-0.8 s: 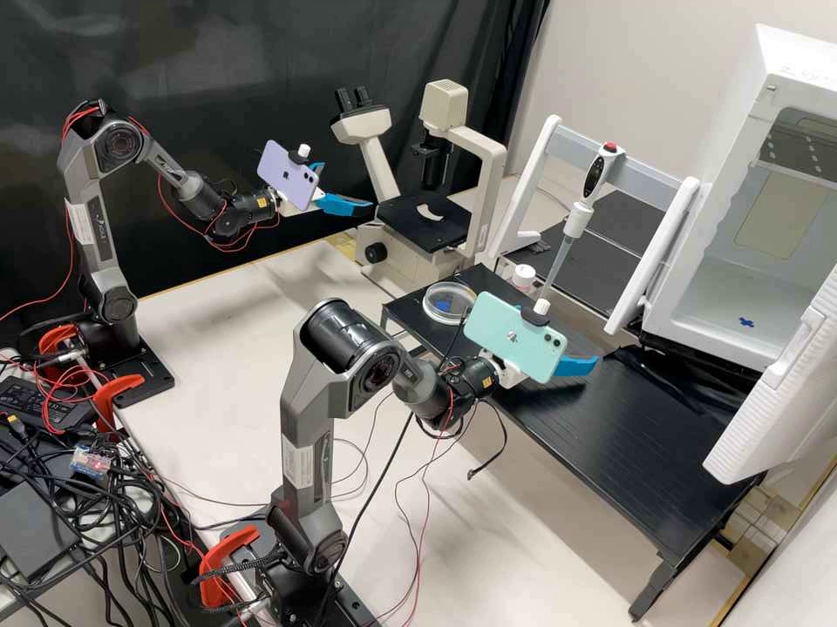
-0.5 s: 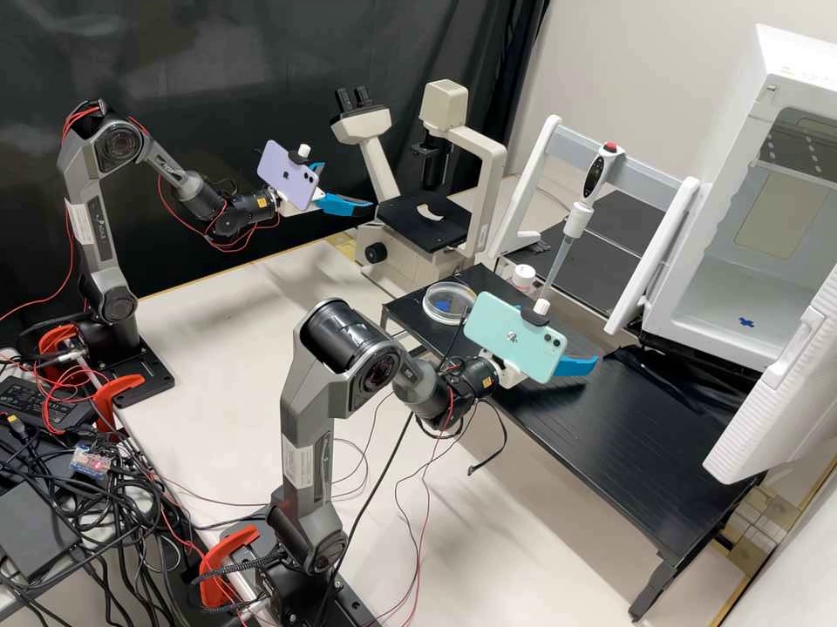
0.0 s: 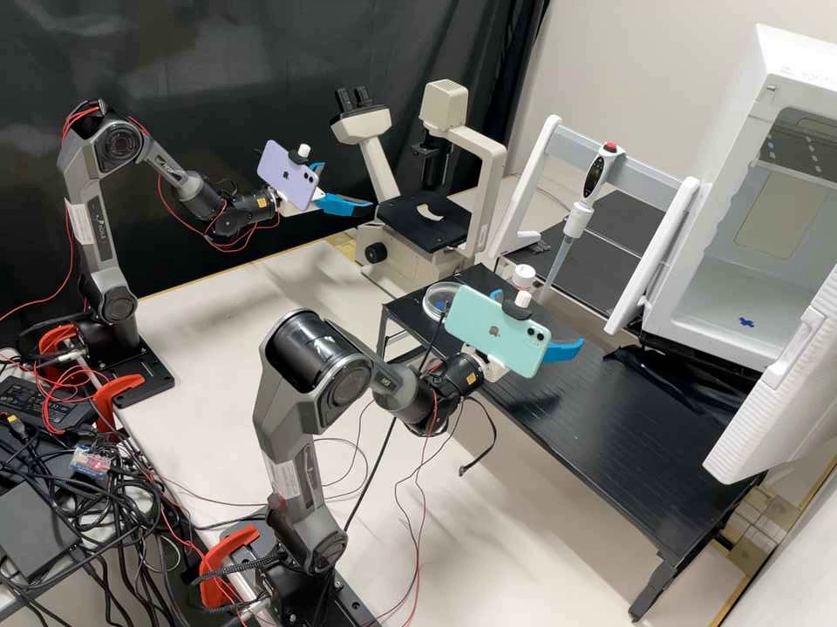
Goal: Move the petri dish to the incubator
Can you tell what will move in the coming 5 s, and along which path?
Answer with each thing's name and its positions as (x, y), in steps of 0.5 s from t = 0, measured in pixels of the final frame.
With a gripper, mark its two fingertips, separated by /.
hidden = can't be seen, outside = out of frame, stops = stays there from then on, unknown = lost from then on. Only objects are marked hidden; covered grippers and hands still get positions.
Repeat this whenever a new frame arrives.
clear round petri dish: (449, 302) (449, 302) (449, 302) (449, 302) (449, 302) (449, 302) (450, 301) (461, 305) (539, 324) (650, 335) (723, 334)
robot's right gripper: (581, 344)/(510, 297) (522, 306)/(445, 275) (499, 312)/(423, 288) (476, 313)/(433, 298) (476, 312)/(433, 296) (472, 311)/(429, 295) (472, 311)/(429, 296) (483, 310)/(439, 294) (561, 339)/(517, 313) (678, 352)/(631, 318) (757, 357)/(712, 317)

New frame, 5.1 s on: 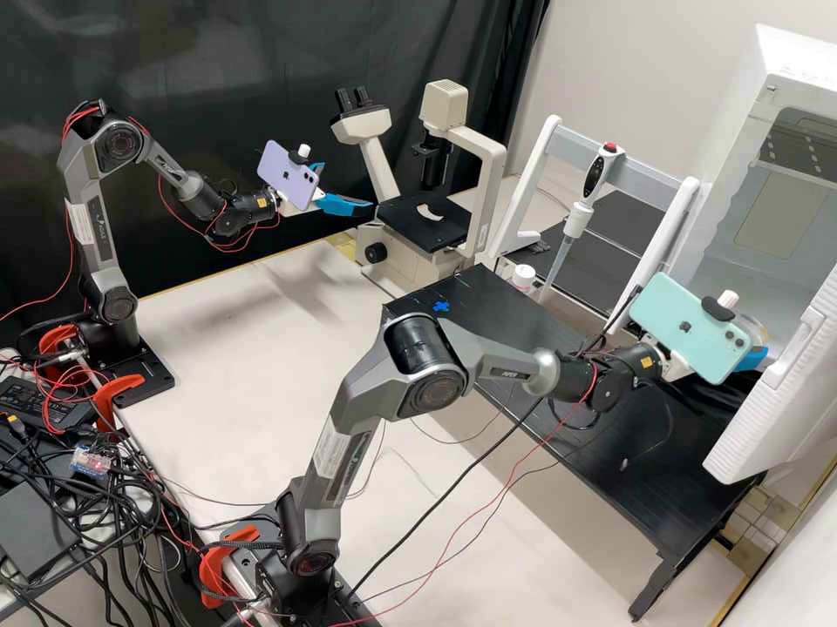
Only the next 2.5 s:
clear round petri dish: (735, 333) (740, 329) (745, 324) stops
robot's right gripper: (766, 350)/(721, 311) (793, 336)/(750, 299) (795, 340)/(754, 304) (781, 332)/(740, 299) (795, 351)/(723, 296) (789, 356)/(717, 299)

